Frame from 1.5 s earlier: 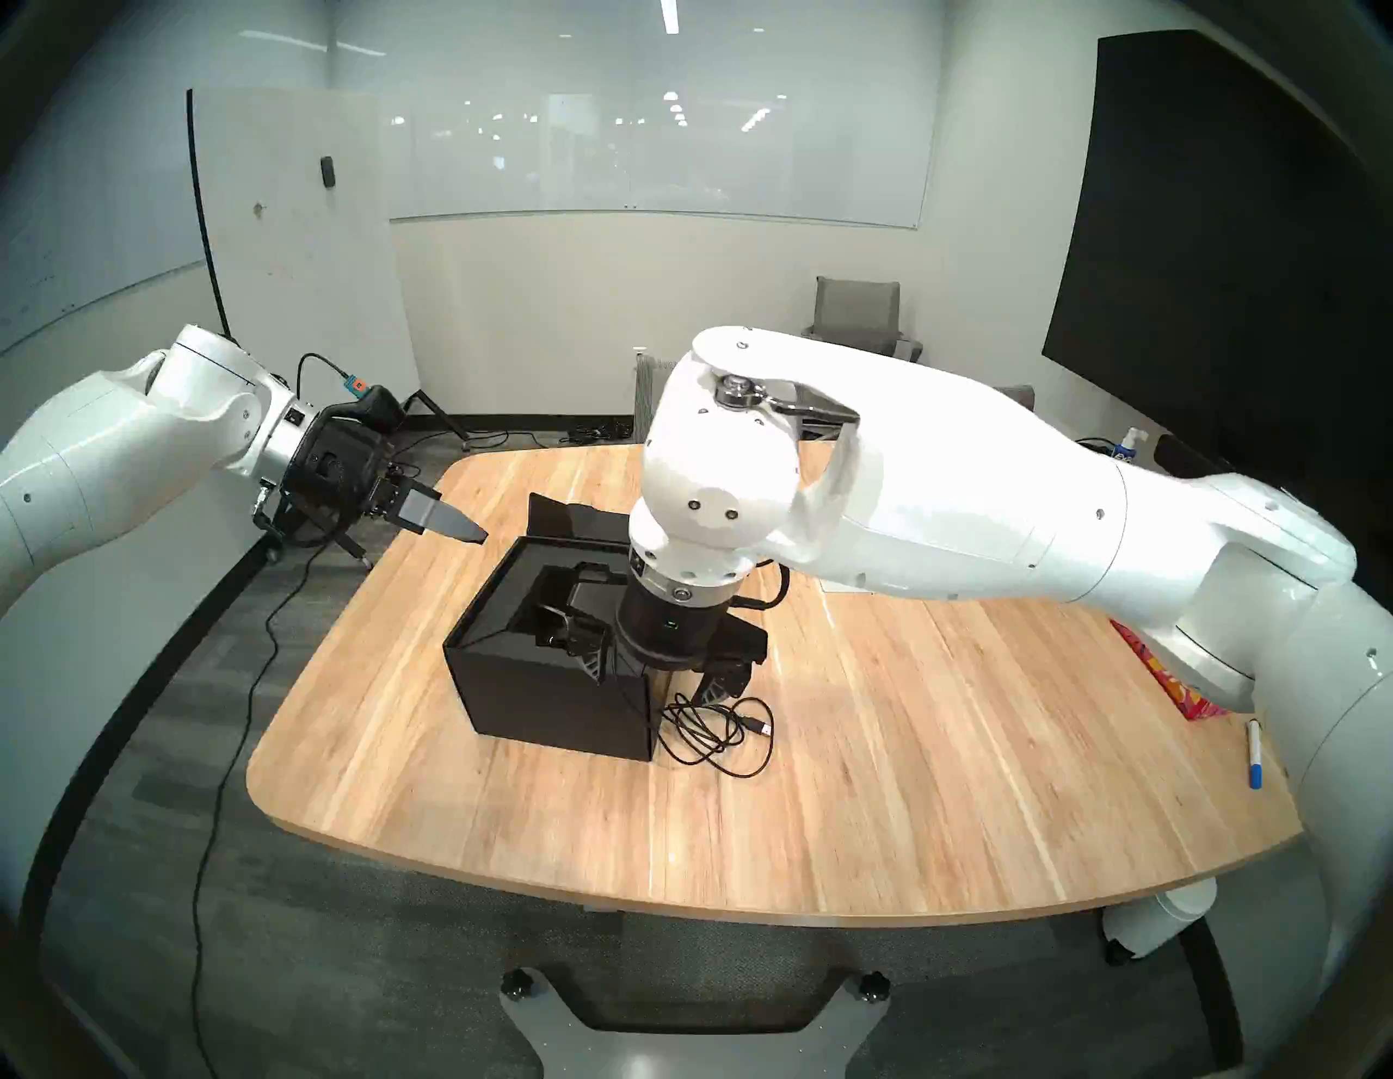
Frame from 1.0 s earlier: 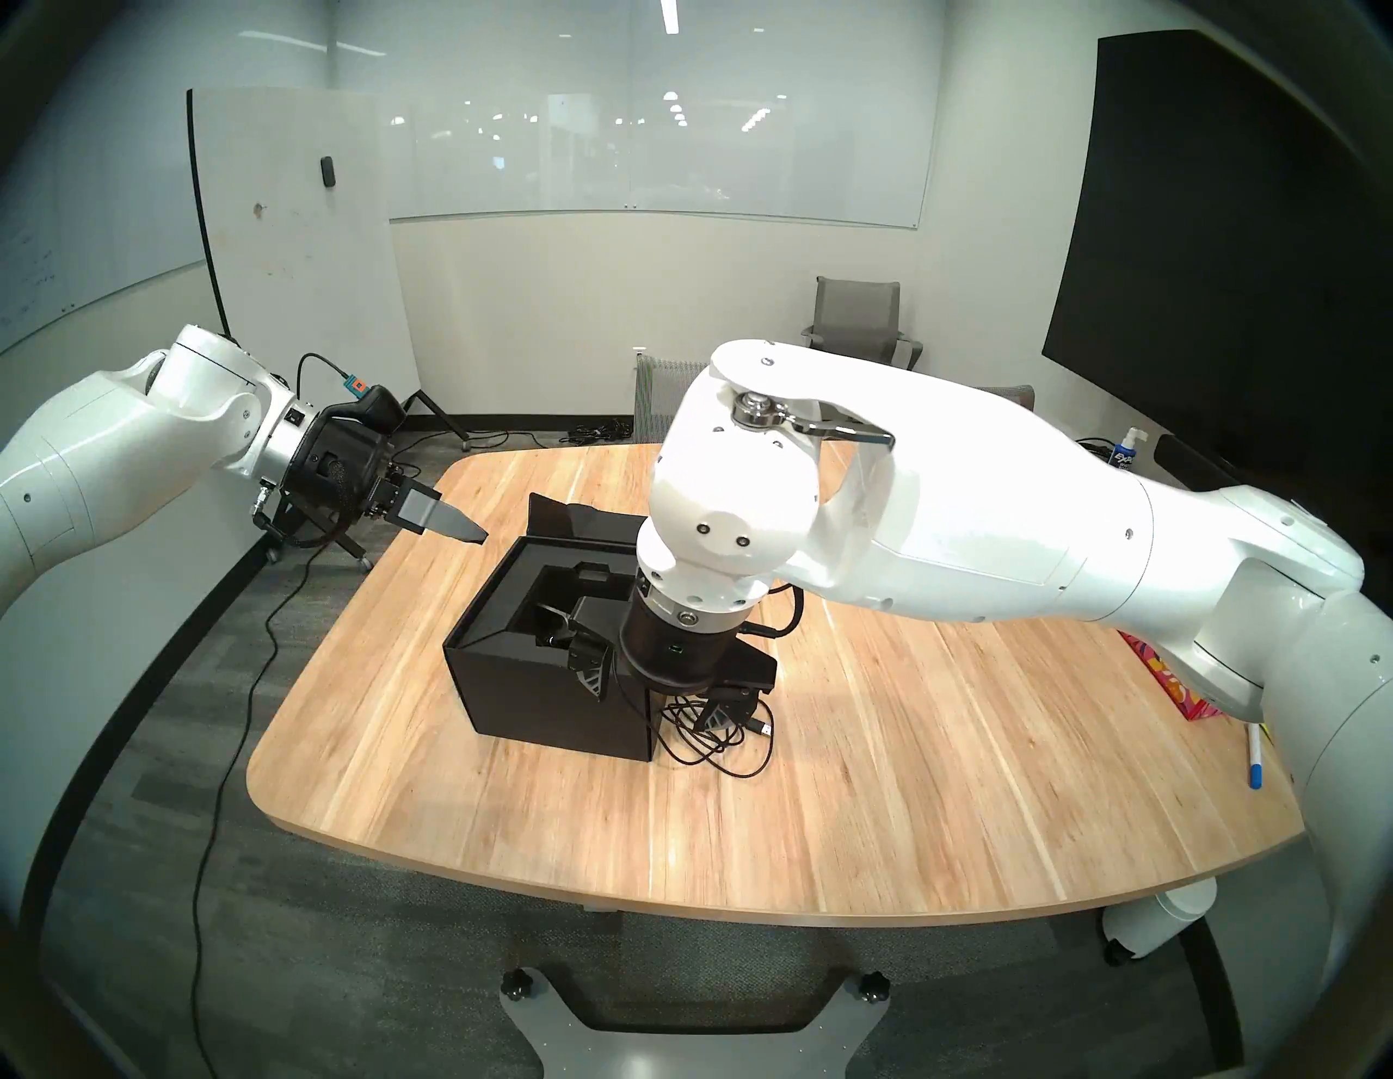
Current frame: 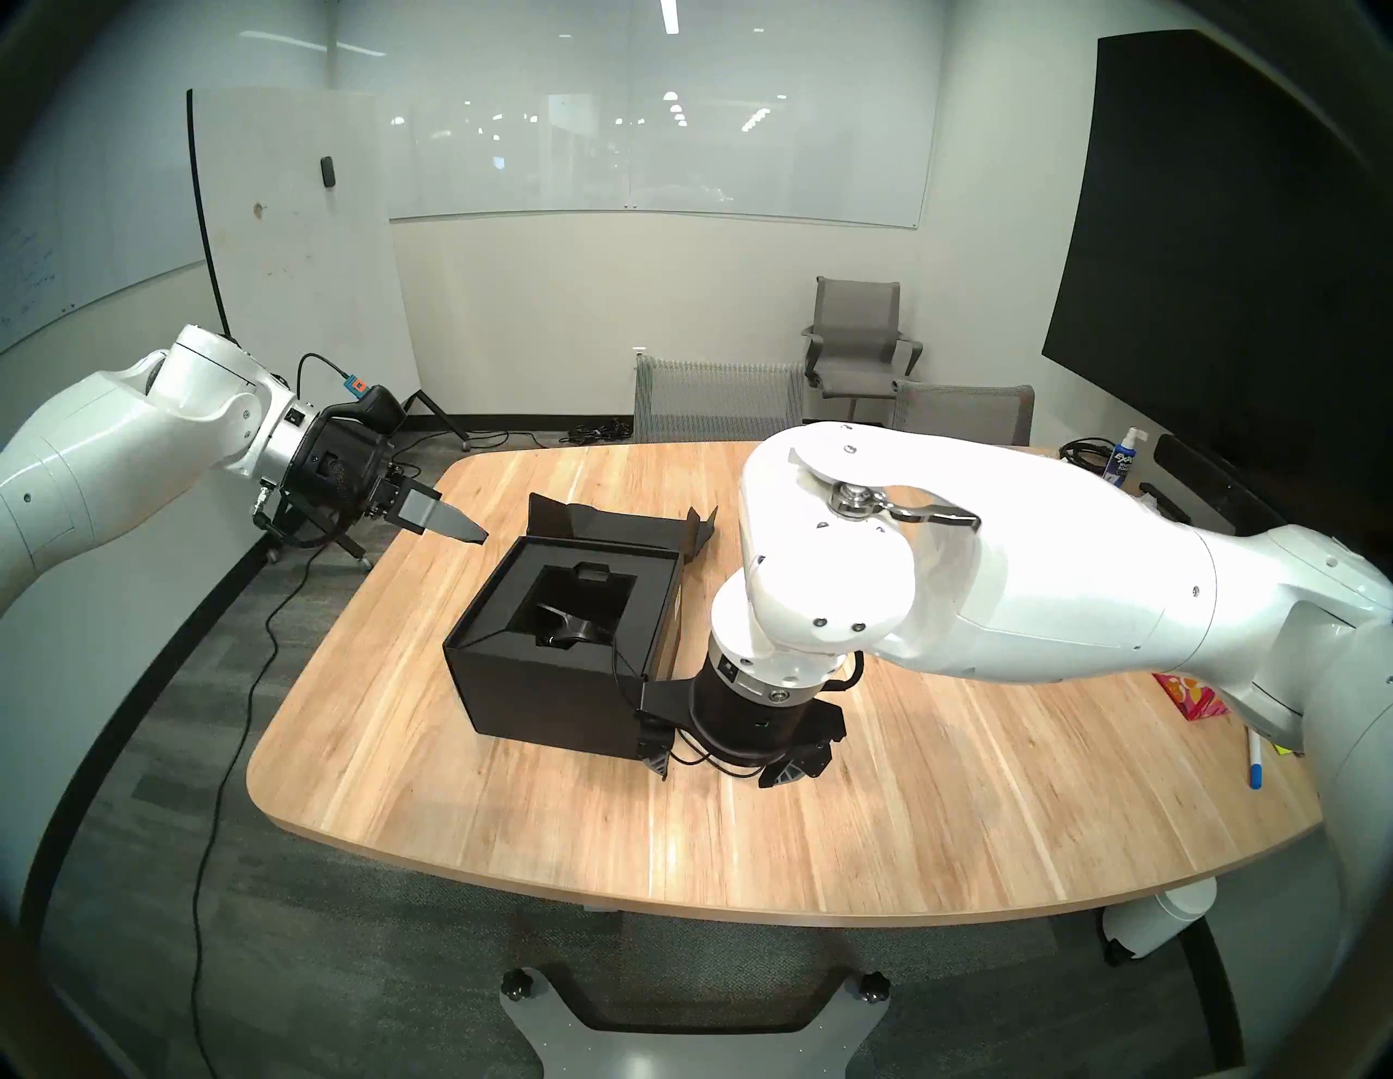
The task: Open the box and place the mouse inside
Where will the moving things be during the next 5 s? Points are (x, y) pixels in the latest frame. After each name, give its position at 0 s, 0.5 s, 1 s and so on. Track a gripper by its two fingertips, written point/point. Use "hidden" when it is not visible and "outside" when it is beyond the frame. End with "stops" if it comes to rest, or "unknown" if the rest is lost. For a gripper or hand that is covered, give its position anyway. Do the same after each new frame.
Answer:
robot's right gripper: (759, 781)/(668, 772) (781, 719)/(700, 717) (741, 717)/(667, 718) (736, 749)/(666, 758) (770, 754)/(703, 771) (799, 737)/(735, 759) (795, 726)/(732, 753) (785, 736)/(723, 764) (787, 752)/(725, 779) stops

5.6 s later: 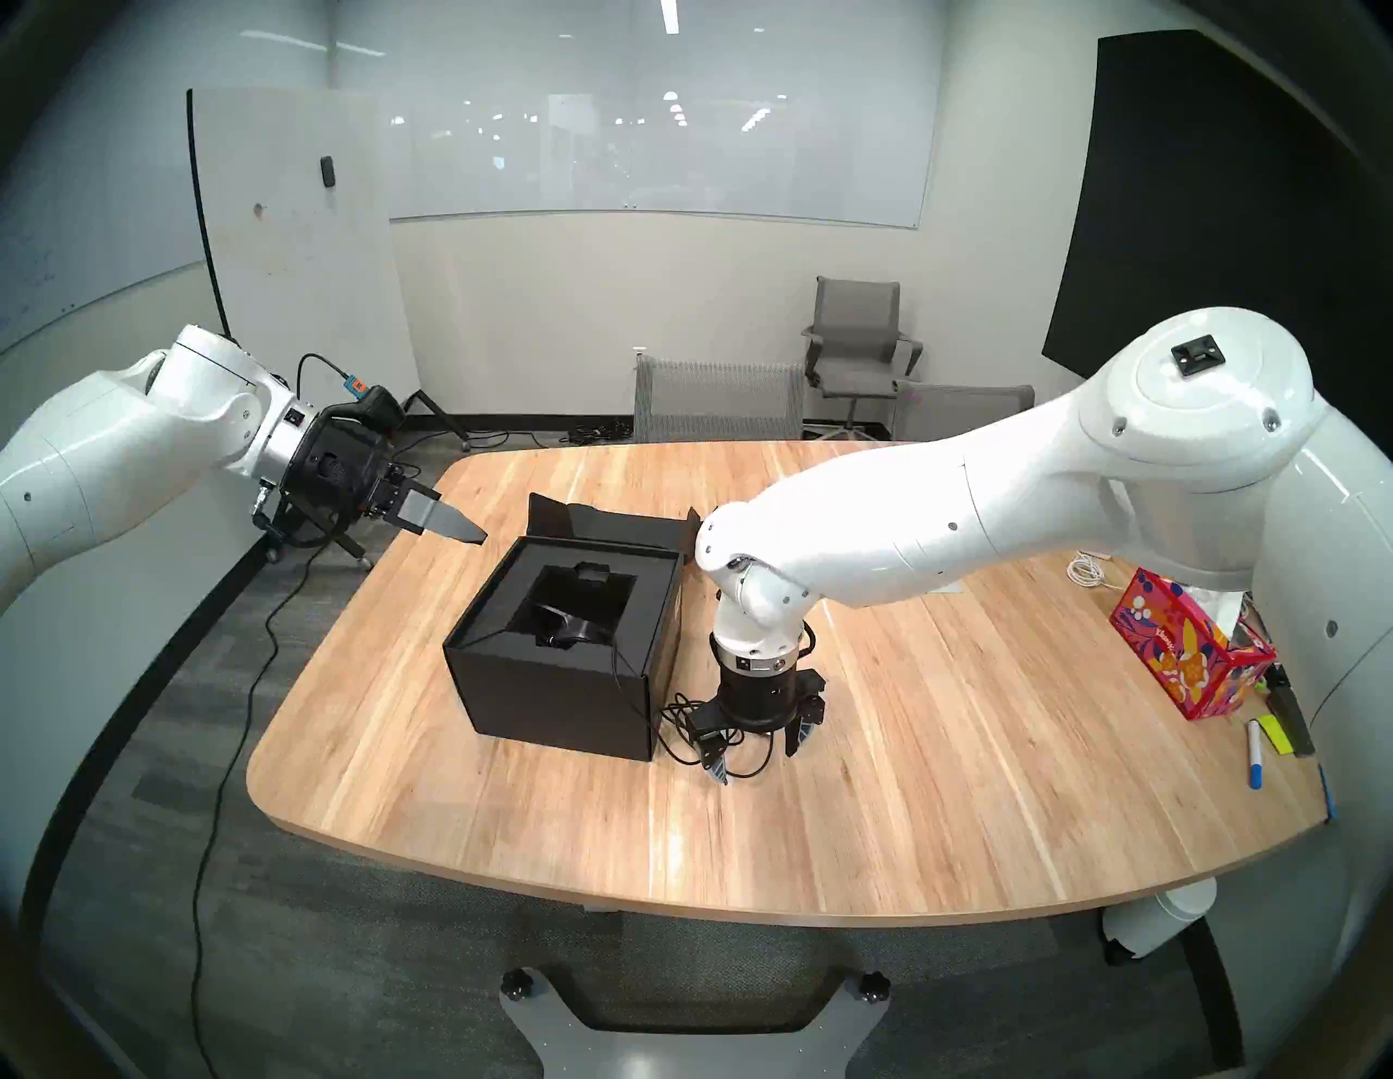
black coiled mouse cable: (710, 727) (710, 727) (710, 727) (703, 728) (703, 730) (707, 733) (712, 694) (719, 645) (715, 606) (698, 577) (686, 547)
robot's right gripper: (787, 753)/(726, 779) (781, 753)/(720, 777) (775, 757)/(713, 780) (762, 759)/(719, 774) (746, 768)/(743, 769) (759, 738)/(757, 739) (774, 659)/(772, 660) (759, 595)/(756, 596) (741, 517)/(739, 519) (729, 466)/(726, 468) (694, 418)/(692, 420)

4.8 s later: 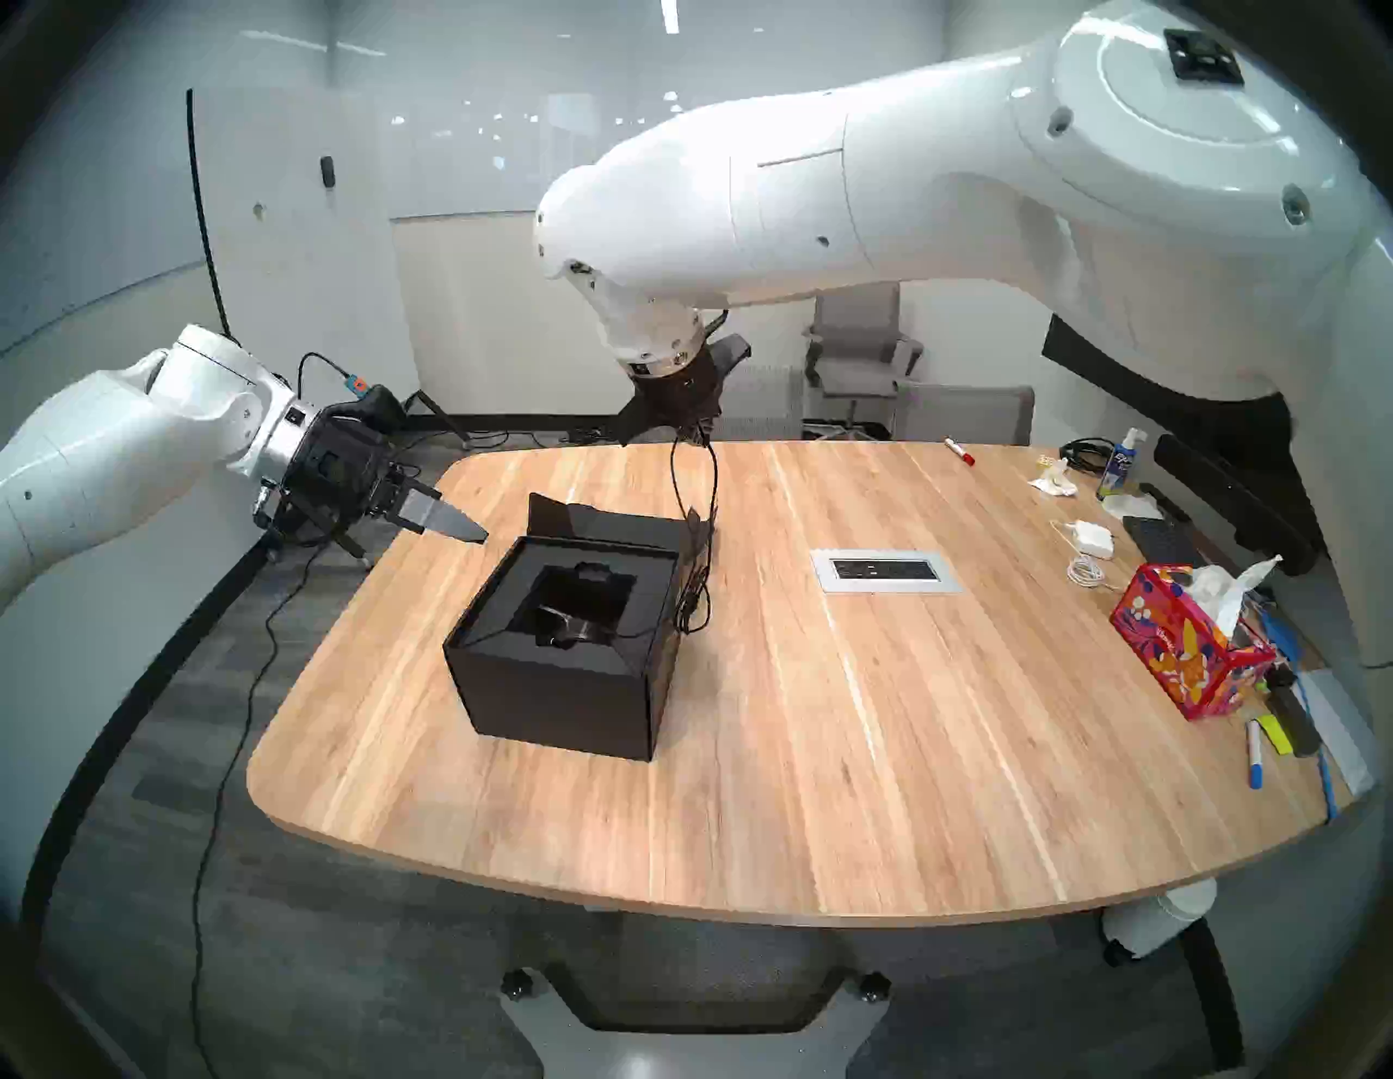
black coiled mouse cable: (690, 555) (681, 536) (673, 524) (668, 527) (670, 546) (680, 590) (694, 655) stops
robot's right gripper: (705, 438)/(703, 439) (676, 398)/(674, 399) (652, 387)/(650, 388) (622, 395)/(619, 397) (591, 433)/(589, 434) (594, 428)/(580, 438) (625, 414)/(574, 449) (632, 426)/(579, 457) (643, 464)/(588, 492) (668, 484)/(611, 511) (693, 495)/(632, 521)

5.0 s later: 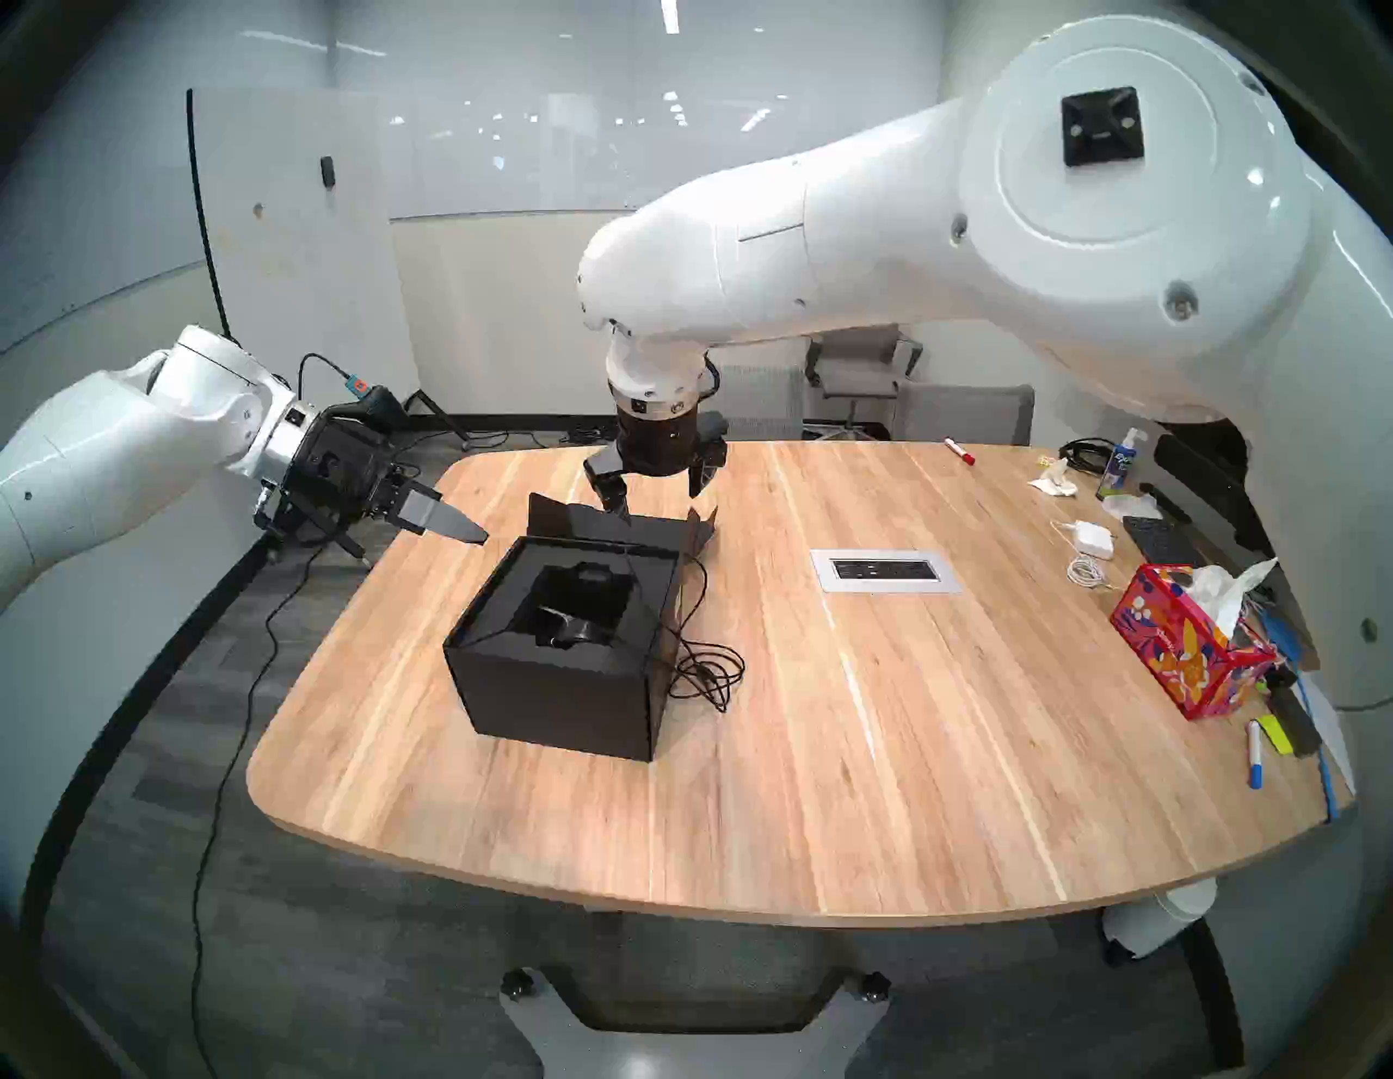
robot's right gripper: (693, 495)/(632, 521) (711, 507)/(649, 538) (724, 534)/(661, 568) (741, 563)/(676, 596) (769, 594)/(700, 621) (783, 616)/(710, 632) (791, 636)/(716, 642) (803, 670)/(729, 679) (804, 683)/(734, 697) (802, 687)/(739, 706) (790, 693)/(735, 716)

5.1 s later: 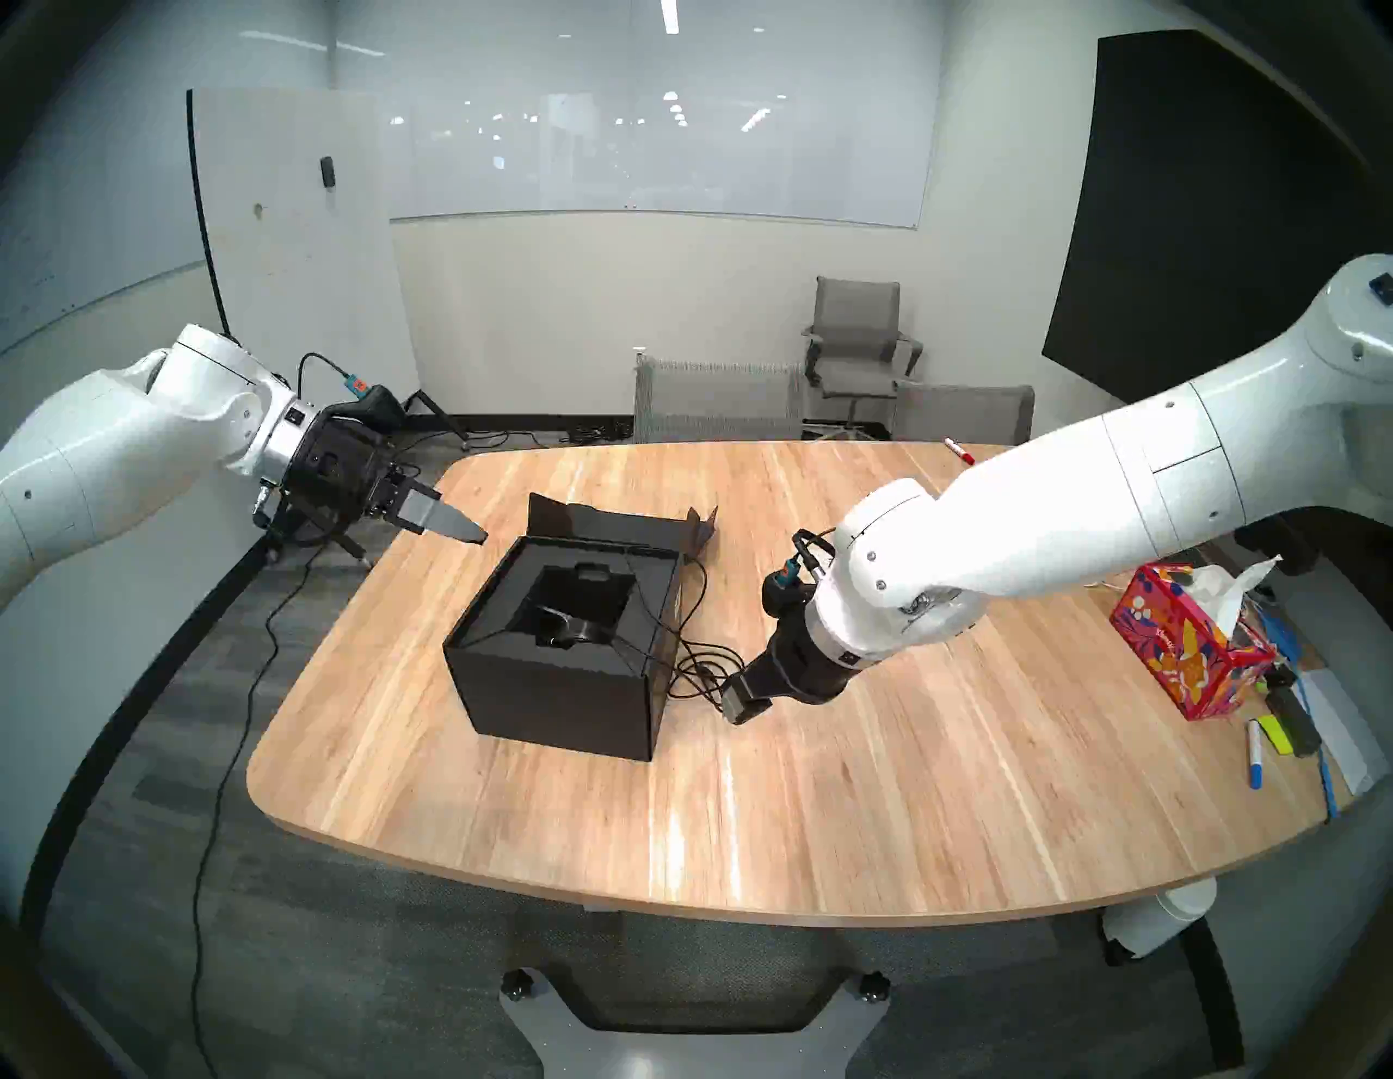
robot's right gripper: (785, 694)/(731, 719) (778, 715)/(726, 742) (797, 745)/(747, 776) (810, 740)/(766, 780) (793, 713)/(755, 759) (782, 696)/(747, 742) (771, 685)/(742, 732) (759, 675)/(733, 723) (754, 662)/(728, 710) (742, 652)/(718, 698) (729, 654)/(712, 689)

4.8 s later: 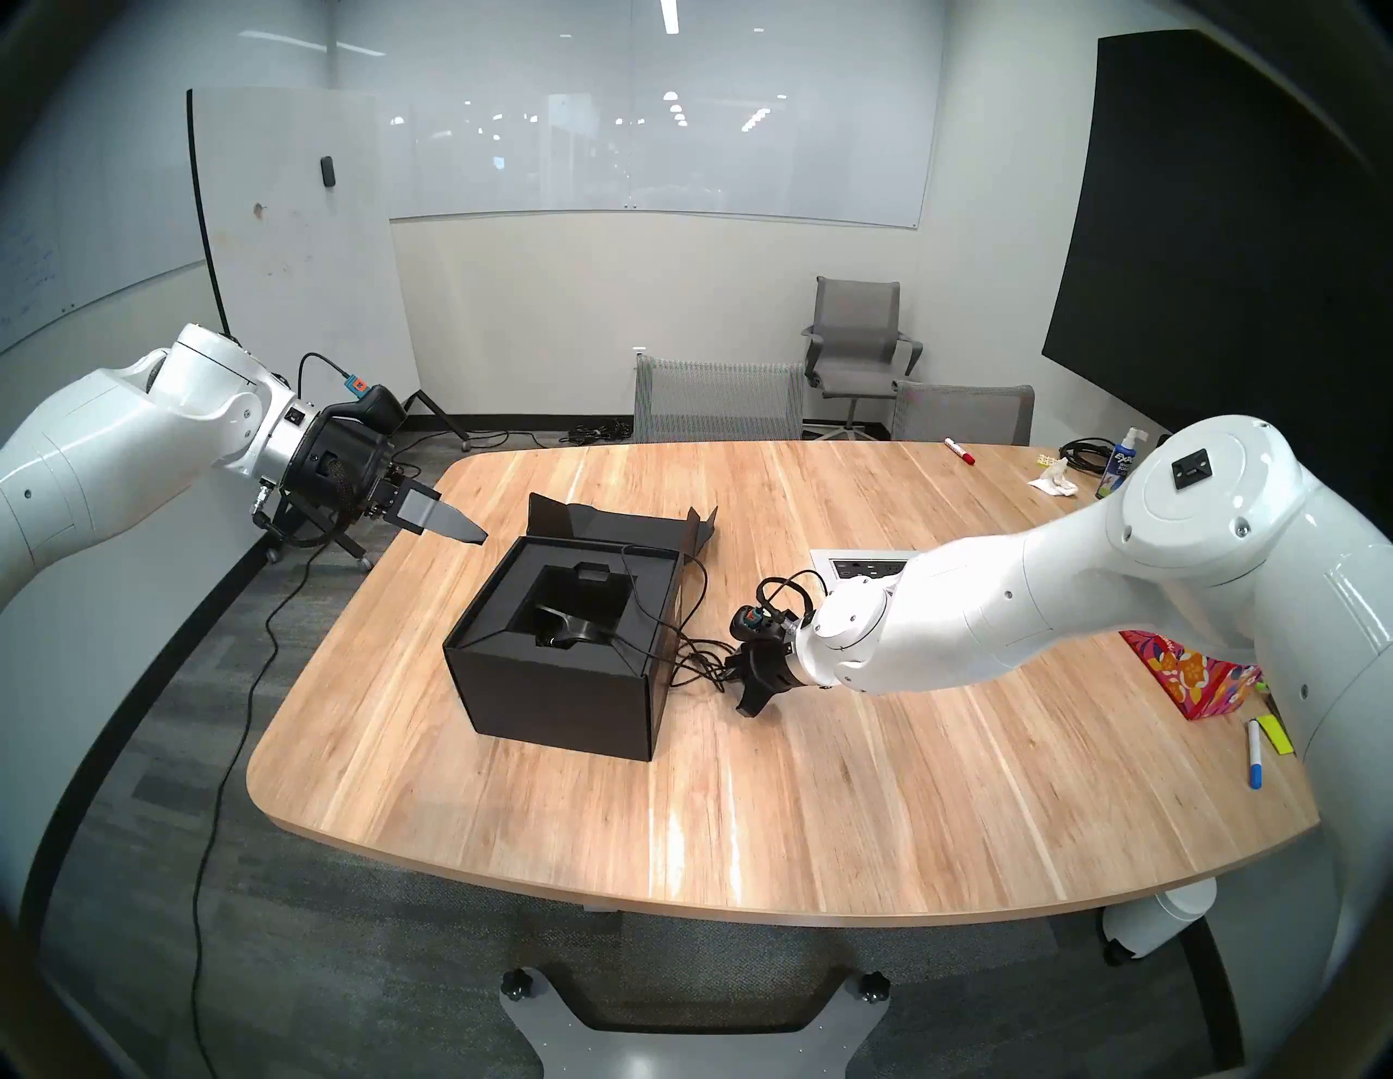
black coiled mouse cable: (692, 648) (690, 644) (694, 650) (691, 630) (690, 611) (686, 594) (688, 566) (677, 542) (655, 539) (629, 533) (612, 535)
robot's right gripper: (735, 649)/(711, 695) (720, 674)/(719, 676) (729, 677)/(728, 679) (738, 646)/(737, 648) (740, 613)/(739, 615) (736, 583)/(735, 585) (735, 546)/(734, 548) (724, 508)/(724, 510) (693, 507)/(692, 509) (653, 498)/(653, 500) (635, 504)/(635, 506)

